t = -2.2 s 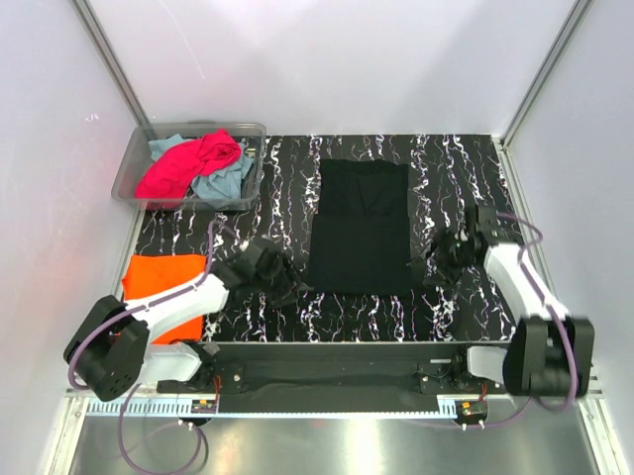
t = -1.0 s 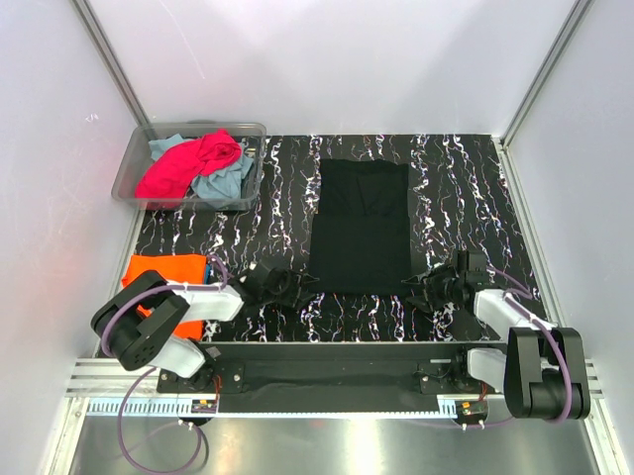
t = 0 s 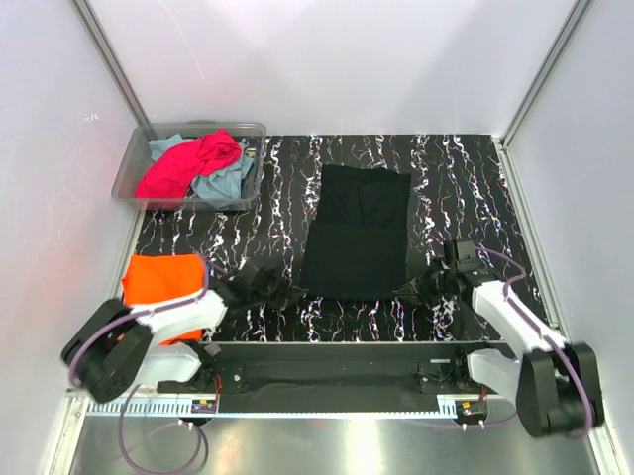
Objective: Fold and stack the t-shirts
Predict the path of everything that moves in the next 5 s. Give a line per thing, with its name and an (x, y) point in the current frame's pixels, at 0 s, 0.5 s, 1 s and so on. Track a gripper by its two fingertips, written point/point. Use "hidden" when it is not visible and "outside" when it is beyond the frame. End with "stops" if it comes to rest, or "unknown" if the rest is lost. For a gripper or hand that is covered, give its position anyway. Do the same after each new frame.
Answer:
black t-shirt with blue star print: (359, 234) (356, 254) (357, 265) (358, 256) (360, 240) (363, 232) (363, 226) stops
left gripper: (303, 294)/(306, 290) (293, 304)/(295, 300) (293, 306)/(295, 302) (306, 264)/(308, 260) (321, 207)/(323, 203) (322, 192)/(325, 189) (325, 184)/(328, 181) (332, 192)/(338, 187) (339, 199)/(347, 193) (337, 199)/(349, 192) (328, 227)/(340, 221)
right gripper: (395, 295)/(392, 291) (395, 317)/(392, 313) (396, 331)/(393, 327) (402, 292)/(399, 288) (409, 240)/(406, 236) (413, 215)/(410, 211) (415, 208)/(413, 204) (408, 207)/(405, 202) (401, 205)/(398, 200) (413, 201)/(408, 190) (375, 210)/(370, 199)

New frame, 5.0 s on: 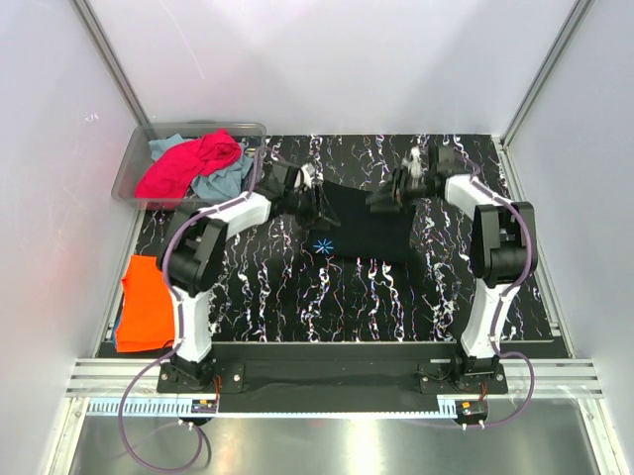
black t-shirt with blue star print: (363, 225) (365, 227) (361, 229) (361, 232) (363, 233) (363, 237) (363, 238) (363, 238) (363, 238) (362, 240) (359, 246)
left gripper: (327, 230)/(340, 224) (323, 244)/(337, 238) (350, 234)/(362, 230) (360, 244)/(372, 240) (368, 257)/(379, 252) (362, 262)/(376, 258) (300, 261)/(319, 250) (240, 273)/(262, 252) (223, 286)/(246, 259) (230, 289)/(253, 256) (259, 275)/(281, 242)
right gripper: (371, 211)/(367, 200) (403, 240)/(398, 233) (377, 247)/(372, 242) (393, 236)/(388, 231) (402, 222)/(398, 217) (414, 203)/(409, 194) (376, 225)/(367, 212) (352, 287)/(330, 272) (351, 311)/(328, 295) (344, 301)/(331, 285) (343, 285)/(335, 275)

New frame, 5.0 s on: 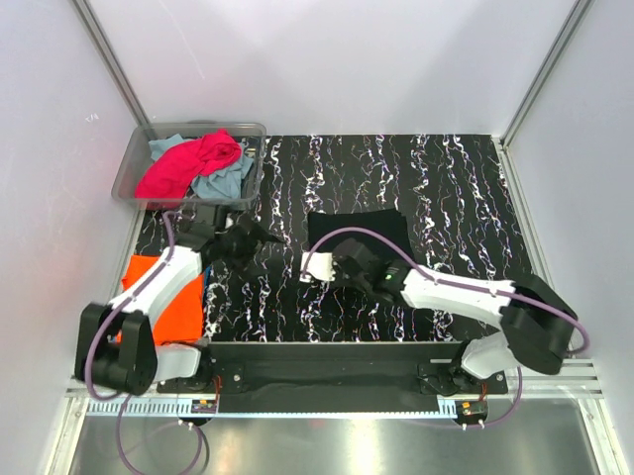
black t-shirt with blue star print: (359, 246) (357, 248) (357, 248) (338, 256) (272, 274) (235, 268) (201, 262) (190, 264) (184, 268) (178, 271) (172, 290)
left gripper: (262, 274)/(283, 241) (308, 270)/(325, 240) (319, 257)/(332, 232) (301, 249)/(304, 243) (241, 249)/(245, 244) (212, 235)/(216, 230) (174, 231)/(178, 226) (159, 236)/(163, 231) (150, 242)/(155, 237) (141, 249)/(146, 243) (128, 264)/(135, 253)
right gripper: (343, 284)/(335, 274) (351, 280)/(345, 272) (354, 279)/(348, 271) (367, 284)/(355, 271) (379, 282)/(363, 264) (384, 286)/(367, 269) (387, 289)/(371, 273) stops

